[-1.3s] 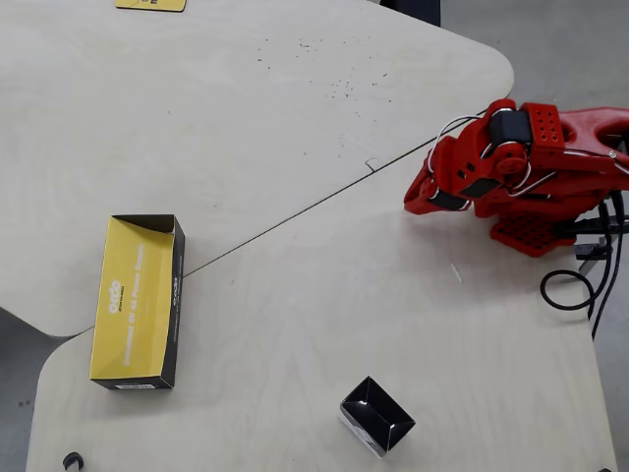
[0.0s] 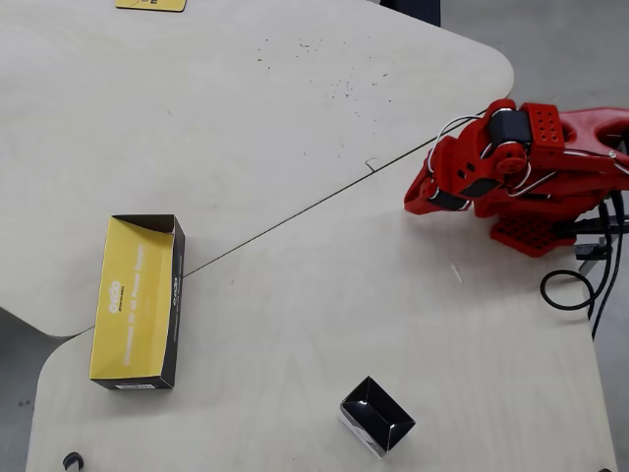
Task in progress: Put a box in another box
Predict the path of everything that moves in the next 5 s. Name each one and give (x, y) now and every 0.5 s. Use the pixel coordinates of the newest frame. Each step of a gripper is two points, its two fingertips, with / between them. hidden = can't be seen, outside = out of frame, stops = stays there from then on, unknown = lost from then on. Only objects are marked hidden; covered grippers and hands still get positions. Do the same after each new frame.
small black and white box: (376, 417) (376, 417) (376, 417) (376, 417) (376, 417) (376, 417) (376, 417) (376, 417) (375, 418) (376, 420) (307, 385)
red robot gripper: (406, 207)/(405, 202) (406, 207)/(405, 202) (406, 207)/(405, 202) (400, 207)/(404, 200) (373, 207)/(400, 191) (329, 221)/(377, 201) (339, 333)/(390, 295) (362, 426)/(400, 375) (351, 454)/(383, 407) (353, 437)/(369, 414) (284, 389)/(296, 378)

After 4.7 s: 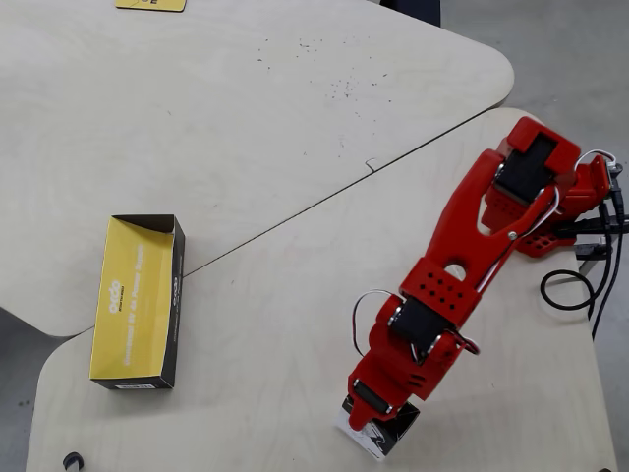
small black and white box: (377, 421) (259, 362) (156, 300) (154, 294) (151, 289) (148, 283) stops
red robot gripper: (355, 428)/(365, 415) (237, 363)/(251, 353) (134, 294)/(151, 290) (183, 293)/(212, 275) (232, 291)/(272, 261) (281, 290)/(332, 246) (340, 255)/(363, 230) (389, 224)/(389, 216) (400, 216)/(399, 209) (409, 212)/(408, 206) (409, 212)/(408, 206)

